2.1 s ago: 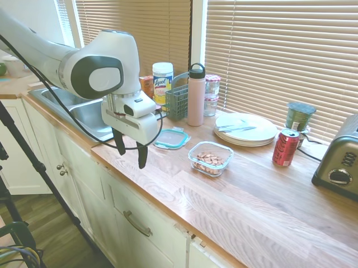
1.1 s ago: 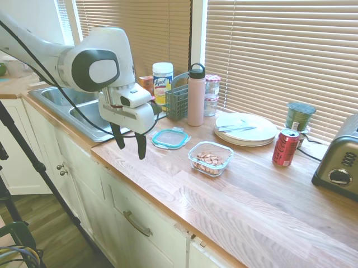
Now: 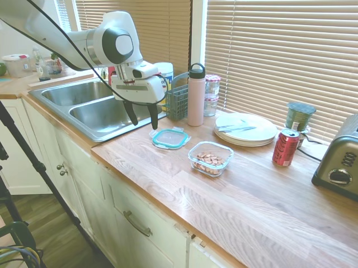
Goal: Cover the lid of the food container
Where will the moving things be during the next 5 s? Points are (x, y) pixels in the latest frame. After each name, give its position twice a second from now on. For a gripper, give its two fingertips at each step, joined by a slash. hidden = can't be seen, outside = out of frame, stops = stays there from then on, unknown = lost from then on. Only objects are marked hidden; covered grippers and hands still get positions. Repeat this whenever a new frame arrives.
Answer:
clear lid with teal rim: (170, 138) (170, 138) (170, 138) (170, 138) (170, 139) (171, 139) (172, 139) (174, 140) (177, 141) (179, 142) (179, 145)
gripper: (154, 125)/(138, 123) (156, 119)/(140, 118) (159, 119)/(143, 119) (161, 122)/(146, 122) (163, 129)/(148, 131) (166, 128)/(151, 131) (169, 129)/(154, 132) (172, 130)/(157, 133) (172, 132)/(159, 135) (167, 136)/(162, 137) (164, 138)/(163, 138)

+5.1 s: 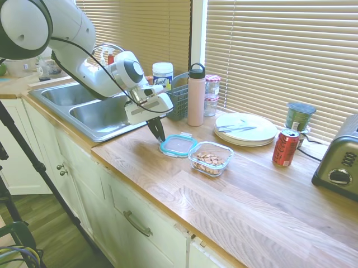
clear lid with teal rim: (178, 145) (168, 138) (168, 132) (175, 131) (181, 130) (181, 130) (183, 130) (186, 131) (189, 133) (195, 135) (200, 140)
gripper: (162, 138)/(162, 138) (155, 120)/(155, 120) (160, 114)/(160, 114) (170, 112)/(170, 112) (178, 111)/(178, 111) (178, 109)/(178, 109) (183, 107)/(183, 107) (187, 111)/(187, 111) (194, 114)/(194, 114) (205, 120)/(205, 120) (217, 128)/(217, 128)

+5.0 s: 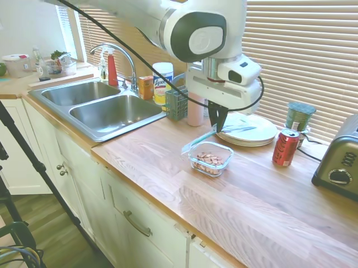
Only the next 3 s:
clear lid with teal rim: (200, 140) (204, 143) (206, 146) (208, 150) (209, 151) stops
gripper: (217, 128)/(217, 128) (222, 133)/(222, 133) (226, 145)/(226, 145) (227, 153)/(227, 153) (230, 155)/(230, 155) (229, 157)/(229, 157) (235, 158)/(231, 156)

